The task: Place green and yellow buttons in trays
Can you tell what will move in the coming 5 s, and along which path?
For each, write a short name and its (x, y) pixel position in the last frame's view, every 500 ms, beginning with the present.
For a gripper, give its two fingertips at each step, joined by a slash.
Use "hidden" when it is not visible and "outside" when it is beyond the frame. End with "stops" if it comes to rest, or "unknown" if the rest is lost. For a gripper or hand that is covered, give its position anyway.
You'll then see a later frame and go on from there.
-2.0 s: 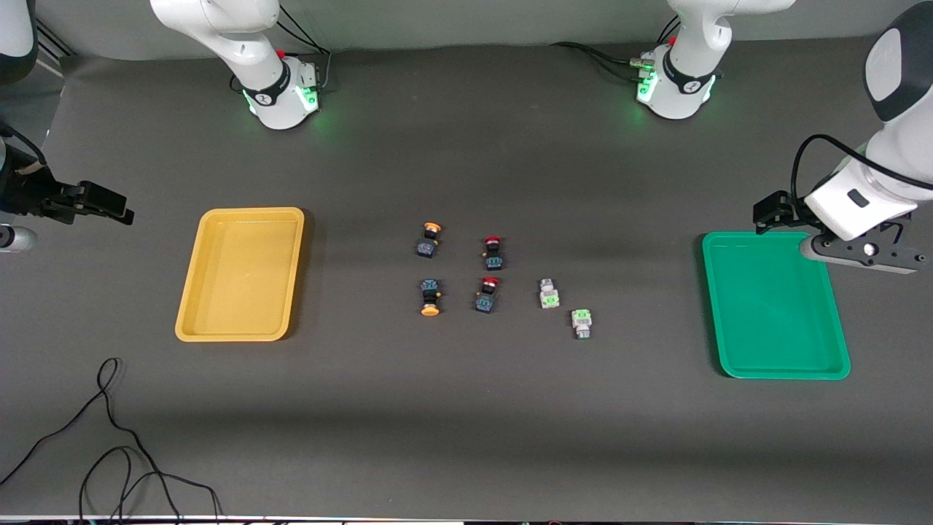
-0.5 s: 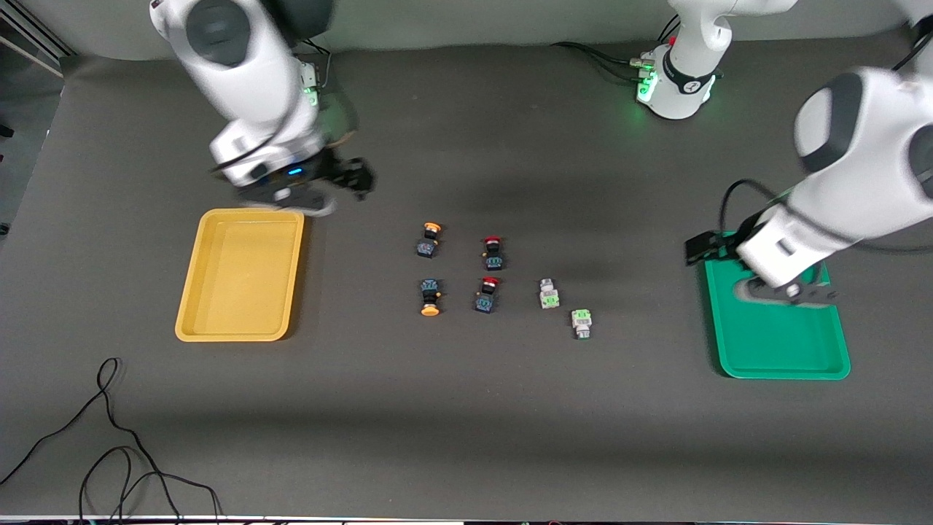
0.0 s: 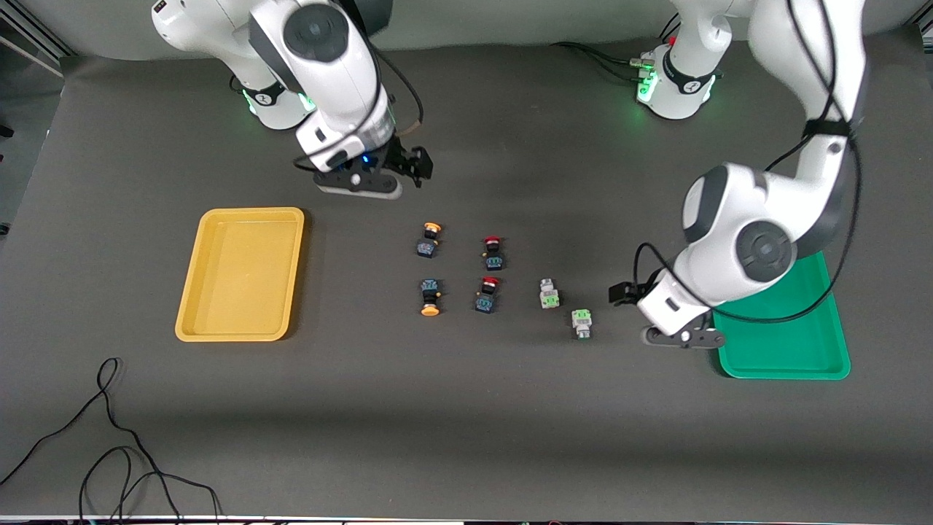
yellow-capped black button: (429, 239) (429, 239) (429, 239) (429, 239) (429, 239) (416, 237) (326, 241) (220, 263) (203, 276) (214, 282) (216, 283)
green and white button: (582, 322) (582, 322) hidden hidden hidden (653, 307) (800, 286) (815, 288) (808, 296) (800, 298) (799, 298)
robot's left gripper: (617, 302)/(662, 304) (586, 318)/(626, 316) (566, 324)/(603, 321) (571, 324)/(589, 322) (575, 328)/(592, 326) (640, 308)/(660, 304) (807, 278)/(828, 279) (829, 285)/(848, 288) (799, 295)/(817, 296) (789, 297)/(808, 297) (799, 291)/(841, 290)
robot's right gripper: (370, 179)/(417, 184) (392, 226)/(431, 232) (403, 246)/(439, 251) (406, 249)/(438, 254) (416, 252)/(431, 255) (408, 245)/(425, 248) (296, 265)/(317, 266) (159, 285)/(179, 284) (196, 290)/(212, 288) (188, 298)/(215, 294) (161, 304)/(202, 298)

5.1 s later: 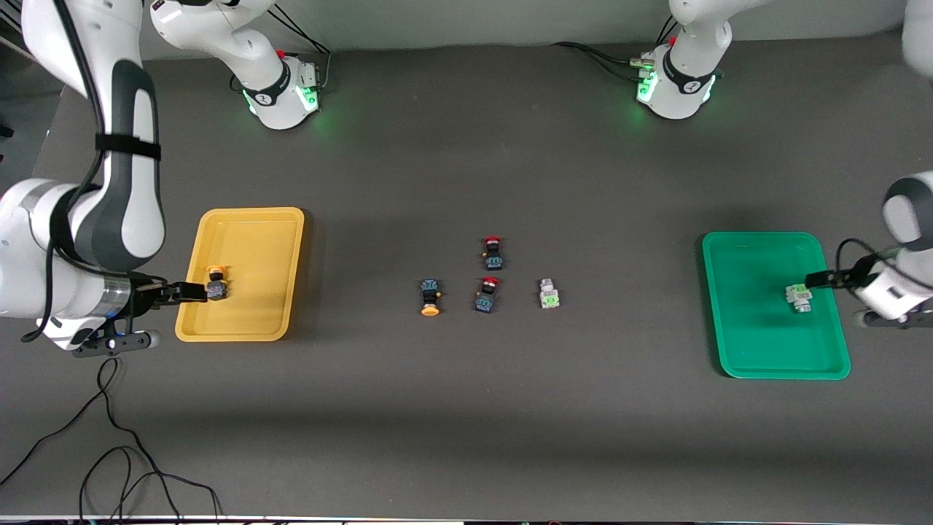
yellow-capped black button: (430, 298) (430, 298) (430, 298) (430, 298) (423, 297) (362, 288) (300, 279) (246, 272) (251, 276) (255, 280) (257, 281)
green and white button: (548, 293) (548, 293) (548, 293) (548, 293) (548, 293) hidden hidden hidden hidden (583, 275) (643, 270)
robot's left gripper: (808, 285)/(852, 284) (837, 247)/(878, 245) (715, 263)/(753, 254) (608, 291)/(645, 280) (546, 310)/(582, 299) (535, 312)/(569, 302) (531, 301)/(566, 294) (540, 300)/(558, 297) (542, 303)/(558, 299) (577, 278)/(596, 272) (720, 262)/(742, 254)
robot's right gripper: (160, 304)/(204, 298) (300, 288)/(346, 289) (398, 293)/(438, 299) (410, 304)/(447, 310) (417, 309)/(438, 312) (418, 305)/(434, 308) (366, 284)/(385, 285) (234, 286)/(253, 283) (237, 290)/(253, 287) (246, 295)/(268, 290) (233, 301)/(270, 293)

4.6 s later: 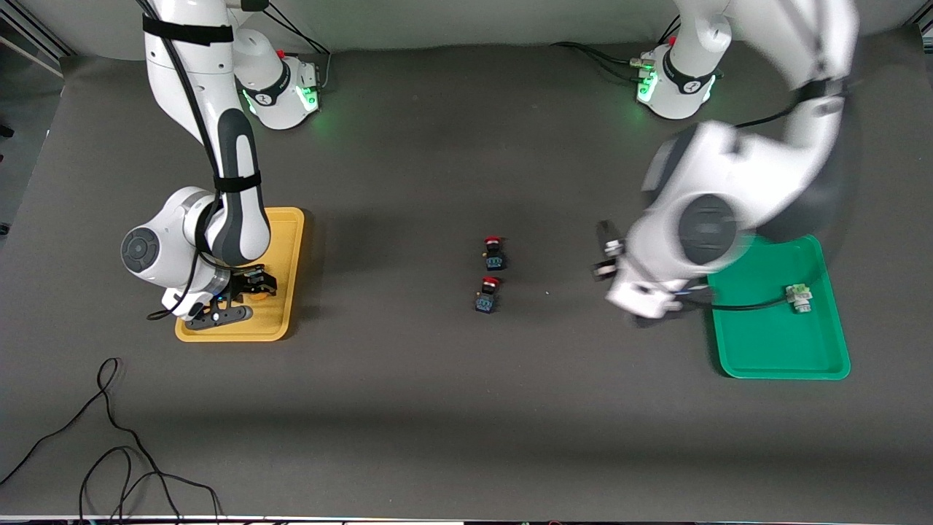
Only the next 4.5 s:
green and white button: (609, 264) (657, 273) (705, 281) (745, 288) stops
robot's left gripper: (613, 269)/(633, 261) (759, 264)/(782, 258) (766, 293)/(786, 290) (738, 293)/(756, 291) (733, 293)/(750, 290) (734, 292)/(765, 287) (784, 253)/(833, 244) (829, 210)/(892, 202) (819, 217)/(882, 211) (805, 213)/(867, 210)
robot's right gripper: (242, 299)/(272, 292) (224, 300)/(262, 291) (208, 281)/(252, 273) (175, 262)/(227, 255) (130, 245)/(185, 241) (100, 222)/(151, 218) (85, 218)/(137, 216) (70, 220)/(125, 217) stops

